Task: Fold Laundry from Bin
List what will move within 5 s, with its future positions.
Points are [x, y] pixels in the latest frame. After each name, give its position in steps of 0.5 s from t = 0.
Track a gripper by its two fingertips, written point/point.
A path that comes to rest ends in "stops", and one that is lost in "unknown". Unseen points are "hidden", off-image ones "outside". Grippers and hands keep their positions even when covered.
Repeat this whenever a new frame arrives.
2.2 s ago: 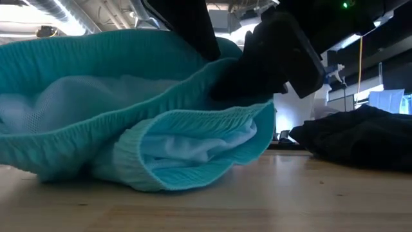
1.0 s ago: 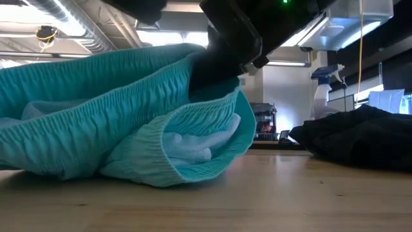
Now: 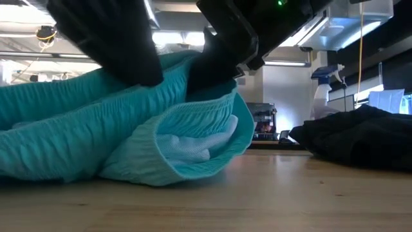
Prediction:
turquoise shorts: [122, 122] [122, 128] [121, 133] [118, 118] [119, 118] [120, 118] [121, 117] [122, 120] [121, 120] [144, 108] [159, 105]
robot's left gripper: [140, 90]/[152, 83] [158, 97]/[188, 79] [138, 150]/[163, 162] [60, 122]/[68, 141] [12, 117]/[14, 144] [36, 110]/[48, 131] [52, 111]/[61, 119] [91, 126]/[122, 129] [76, 149]/[102, 169] [52, 120]/[74, 142] [57, 122]/[72, 143]
robot's right gripper: [182, 81]/[183, 81] [180, 83]/[182, 83] [187, 93]/[189, 92] [184, 86]/[186, 87] [186, 91]/[188, 91] [186, 82]/[188, 82] [185, 81]/[187, 82] [185, 81]/[187, 82] [186, 81]/[187, 82] [193, 47]/[194, 48] [200, 51]/[201, 52]

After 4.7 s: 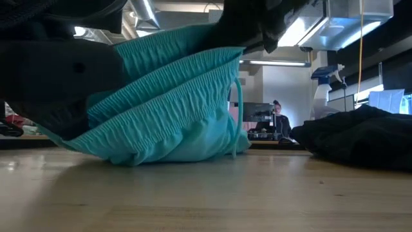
turquoise shorts: [153, 103] [163, 106] [171, 110] [180, 90] [191, 68] [208, 60] [208, 55] [205, 63] [202, 68] [192, 69] [195, 78]
robot's left gripper: [51, 119]/[73, 142] [68, 124]/[81, 140] [93, 156]/[100, 165] [90, 140]/[90, 141] [137, 22]/[137, 22] outside outside outside outside outside [116, 35]/[116, 35]
robot's right gripper: [198, 51]/[200, 52] [206, 58]/[207, 59] [212, 65]/[214, 66] [212, 64]/[214, 65] [232, 4]/[232, 4] outside outside outside outside outside [267, 18]/[267, 19]

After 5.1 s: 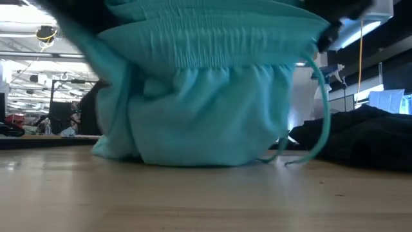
turquoise shorts: [196, 81] [191, 86] [185, 92] [180, 97] [182, 97] [182, 96] [187, 98] [192, 100] [188, 103] [188, 104] [194, 100]
robot's left gripper: [103, 43]/[103, 43] [53, 80]/[53, 80] [103, 93]/[103, 93] [114, 99]/[114, 99] [115, 98]/[115, 98] [118, 95]/[118, 94] [102, 99]/[95, 88] [116, 100]/[109, 86] [117, 101]/[110, 85] [121, 100]/[115, 85] [110, 90]/[86, 72]
robot's right gripper: [278, 27]/[277, 29] [290, 34]/[279, 45] outside [328, 1]/[280, 12] [274, 51]/[232, 42] [215, 70]/[202, 62] [184, 23]/[183, 23] [203, 26]/[199, 27] [245, 24]/[233, 23] [226, 31]/[215, 24] [222, 48]/[213, 38]

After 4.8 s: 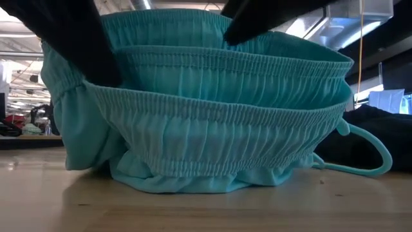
turquoise shorts: [193, 102] [196, 98] [206, 101] [215, 104] [224, 105] [230, 107] [229, 113] [232, 120] [241, 126] stops
robot's left gripper: [122, 98]/[112, 84] [111, 52]/[76, 17] [154, 7]/outside [176, 24]/outside [187, 15]/outside outside [137, 75]/[127, 70] [158, 90]/[160, 79] [162, 86]/[165, 73] stops
robot's right gripper: [223, 31]/[214, 24] [222, 56]/[212, 46] [224, 57]/[212, 49] [229, 61]/[216, 52] [271, 87]/[252, 72] [322, 70]/[289, 59] [368, 12]/[315, 16] [289, 95]/[288, 94] [346, 60]/[340, 61] outside outside/[383, 116]

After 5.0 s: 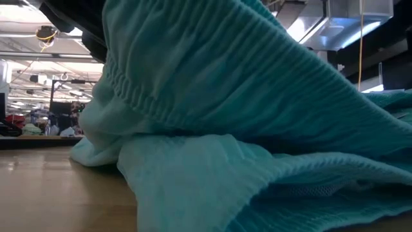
turquoise shorts: [241, 126] [227, 131] [212, 137] [201, 140] [194, 141] [187, 139] [164, 103] [147, 103] [129, 102] [121, 103] [124, 107]
robot's left gripper: [163, 87]/[168, 74] [169, 88]/[176, 76] [168, 88]/[175, 76] [167, 89]/[174, 77] [167, 89]/[174, 77] [167, 89]/[174, 78] [156, 40]/[140, 15] outside [127, 18]/outside [97, 34]/outside [112, 55]/[99, 0]
robot's right gripper: outside/[383, 116] [398, 171]/[335, 109] [373, 154]/[314, 79] [369, 117]/[317, 38] [403, 116]/[330, 21] [350, 100]/[318, 65] [298, 42]/[296, 39] [219, 26]/[219, 25] [190, 36]/[190, 36] [189, 40]/[190, 39] [187, 44]/[187, 44]

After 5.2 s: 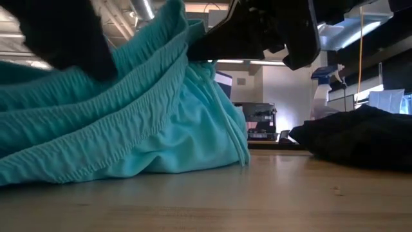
turquoise shorts: [126, 108] [128, 107] [131, 105] [132, 105] [135, 100] [158, 70] [205, 55] [254, 59] [280, 100] [251, 110] [241, 128]
robot's left gripper: [108, 98]/[97, 73] [101, 152]/[96, 161] [56, 126]/[43, 147] [56, 147]/[49, 162] [50, 123]/[48, 125] [61, 47]/[59, 46] outside outside [231, 29]/[231, 26] [201, 56]/[201, 54] [182, 114]/[182, 112]
robot's right gripper: [185, 46]/[186, 46] [185, 47]/[186, 46] [185, 46]/[185, 45] [187, 51]/[187, 50] [227, 45]/[218, 34] outside outside outside outside outside outside

